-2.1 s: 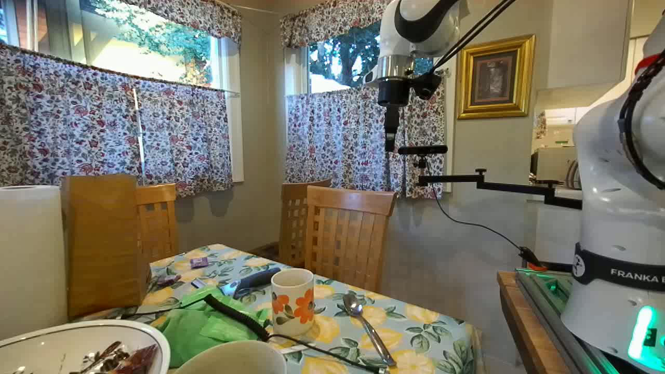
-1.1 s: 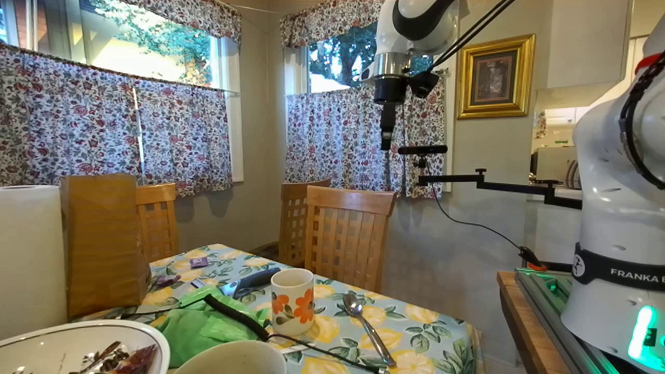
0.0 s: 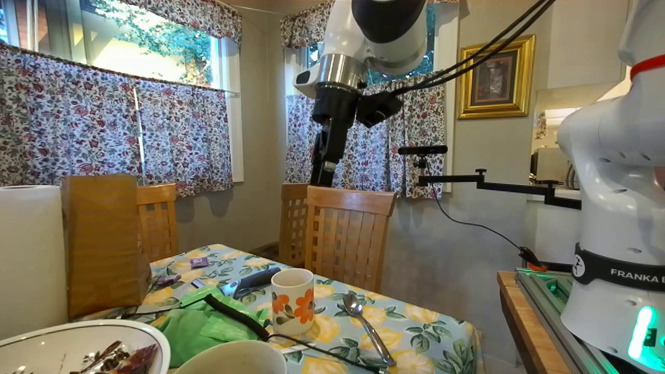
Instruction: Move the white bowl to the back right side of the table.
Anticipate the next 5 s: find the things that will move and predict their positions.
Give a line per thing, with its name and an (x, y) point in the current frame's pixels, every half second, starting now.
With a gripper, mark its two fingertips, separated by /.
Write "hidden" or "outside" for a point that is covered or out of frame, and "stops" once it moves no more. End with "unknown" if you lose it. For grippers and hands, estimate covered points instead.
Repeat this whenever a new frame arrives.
gripper: (315, 185)/(324, 186) (318, 223)/(333, 228) (319, 226)/(333, 231) (295, 256)/(297, 265) (263, 290)/(252, 306) (253, 335)/(244, 363) (254, 315)/(243, 336) (250, 326)/(243, 341) (250, 329)/(243, 347) (253, 341)/(248, 356) (251, 352)/(250, 354)

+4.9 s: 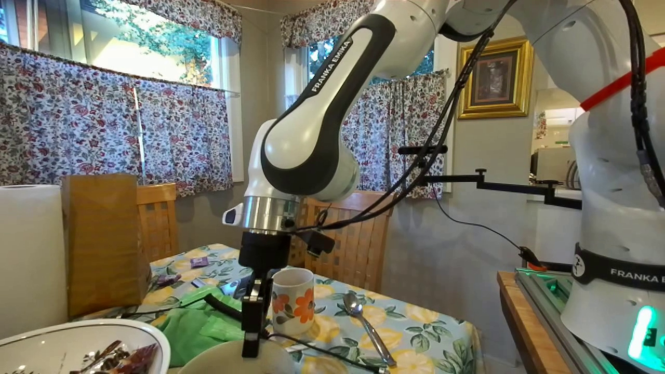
white bowl: (237, 366) (241, 362) (231, 346) (230, 314) (229, 282) (229, 251) (247, 250) (256, 245) (269, 255) (269, 263) (266, 267)
gripper: (251, 351)/(250, 355) (252, 347)/(251, 349) (250, 316)/(248, 318) (242, 287)/(240, 288) (238, 256)/(236, 256) (259, 235)/(256, 236) (278, 235)/(276, 235) (286, 232)/(283, 232) (296, 239)/(294, 240) (296, 247)/(293, 248) (294, 256)/(291, 257)

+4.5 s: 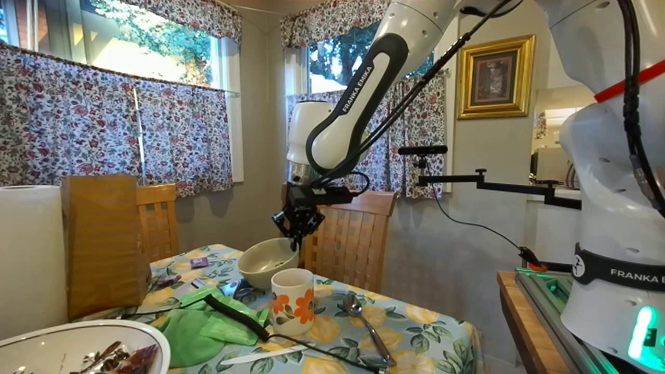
white bowl: (269, 264) (266, 267) (262, 271) (258, 274) (252, 271) (246, 269) (245, 271) (245, 273) (246, 275) (246, 274) (256, 276)
blue and grey handled tool: (251, 282) (249, 284) (246, 286) (243, 289) (236, 292) (232, 295) stops
small purple wrapper: (197, 284) (194, 284) (191, 285) (188, 286) (183, 286) stops
gripper: (296, 248)/(293, 248) (294, 257)/(291, 257) (290, 259)/(288, 259) (287, 260)/(285, 260) (281, 259)/(279, 259) (277, 257)/(274, 257) (274, 260)/(271, 260) (276, 264)/(273, 264) (277, 265)/(273, 265) (273, 256)/(253, 256) (277, 217)/(251, 214)

